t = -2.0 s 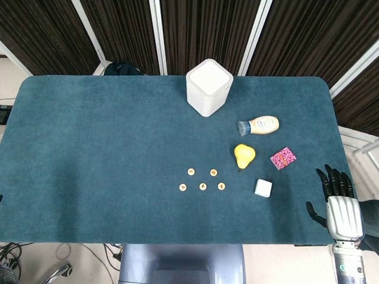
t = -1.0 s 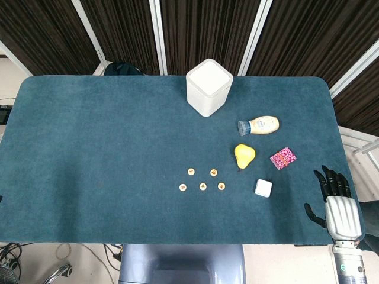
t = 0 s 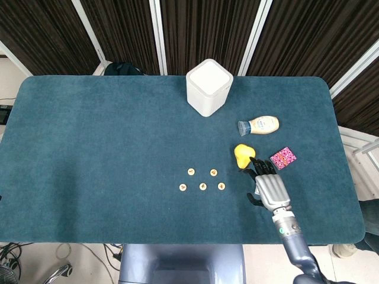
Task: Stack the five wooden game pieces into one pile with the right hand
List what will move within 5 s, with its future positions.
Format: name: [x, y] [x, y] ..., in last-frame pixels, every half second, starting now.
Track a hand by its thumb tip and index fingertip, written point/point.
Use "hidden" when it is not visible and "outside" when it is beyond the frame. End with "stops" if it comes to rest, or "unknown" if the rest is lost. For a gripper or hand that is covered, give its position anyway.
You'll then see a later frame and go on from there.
round wooden game piece: [221, 186] [221, 186] [221, 186] [221, 186] [222, 186] [222, 185] [223, 185] [220, 183] [207, 187] [202, 186] [203, 186]
right robot hand: [249, 194]/[244, 172] [232, 193]/[227, 176] [229, 193]/[225, 179] [224, 193]/[222, 179] [220, 191]/[218, 180] [222, 190]/[219, 180] [223, 189]/[221, 180] [221, 188]/[219, 179] [208, 191]/[205, 182] [203, 191]/[200, 182] [204, 191]/[202, 181]

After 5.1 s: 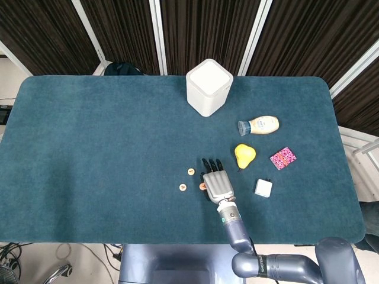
round wooden game piece: [183, 187] [183, 187] [183, 187] [183, 187] [183, 187] [182, 188] hidden [182, 188] [182, 188] [185, 184] [193, 181]
right robot hand: [204, 191]/[202, 181] [204, 191]/[201, 180] [201, 192]/[198, 180] [194, 195]/[189, 180] [188, 193]/[183, 180] [184, 193]/[180, 181] [181, 193]/[176, 181] [183, 192]/[179, 181] [183, 192]/[179, 182] [187, 189]/[182, 179] [194, 185]/[190, 175]

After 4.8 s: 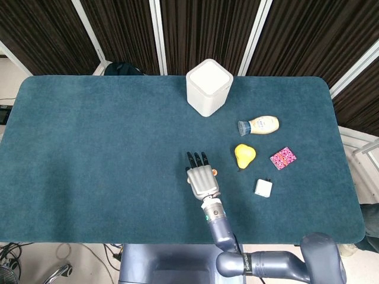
round wooden game piece: [191, 180] [195, 182] [200, 184] [203, 184] stops
right robot hand: [192, 185]/[188, 175] [196, 187]/[193, 177] [201, 188]/[198, 178] [204, 189]/[201, 178] [205, 189]/[202, 179] [205, 190]/[202, 179] [204, 190]/[200, 178] [208, 188]/[202, 173] [223, 179]/[217, 161] [221, 179]/[215, 161] [216, 179]/[212, 164]

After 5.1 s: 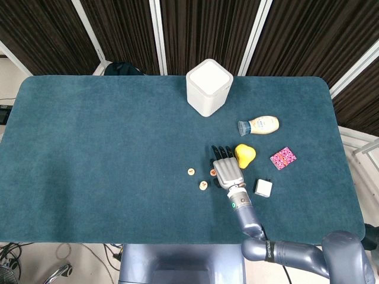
round wooden game piece: [214, 172] [214, 172] [214, 172] [214, 172] [214, 172] [213, 172] [208, 174] [205, 182] stops
right robot hand: [215, 179]/[211, 165] [214, 177]/[211, 167] [214, 177]/[212, 167] [214, 177]/[212, 167] [214, 177]/[212, 167] [213, 176]/[211, 167] [209, 178]/[206, 169] [206, 187]/[203, 177] stops

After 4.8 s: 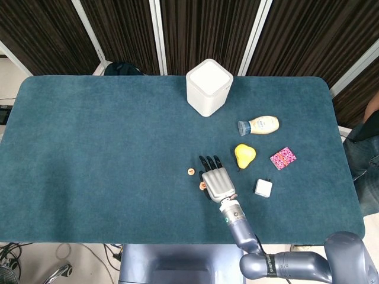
right robot hand: [205, 189]/[201, 180] [205, 189]/[202, 180] [205, 188]/[202, 179] [205, 188]/[200, 177] [208, 184]/[202, 168] [211, 178]/[204, 157] [200, 176]/[192, 155] [191, 177]/[183, 157] [189, 177]/[183, 161] [192, 176]/[187, 163] [192, 176]/[188, 164]

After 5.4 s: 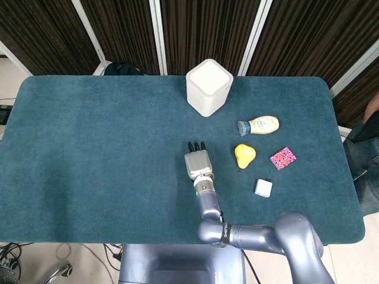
round wooden game piece: hidden hidden hidden hidden hidden [199, 170] [206, 177] [204, 183] stops
right robot hand: [192, 176]/[189, 166] [192, 176]/[189, 166] [192, 176]/[189, 166] [193, 176]/[189, 167] [193, 175]/[190, 165] [200, 176]/[197, 165] [207, 182]/[204, 172] [204, 188]/[201, 178] stops

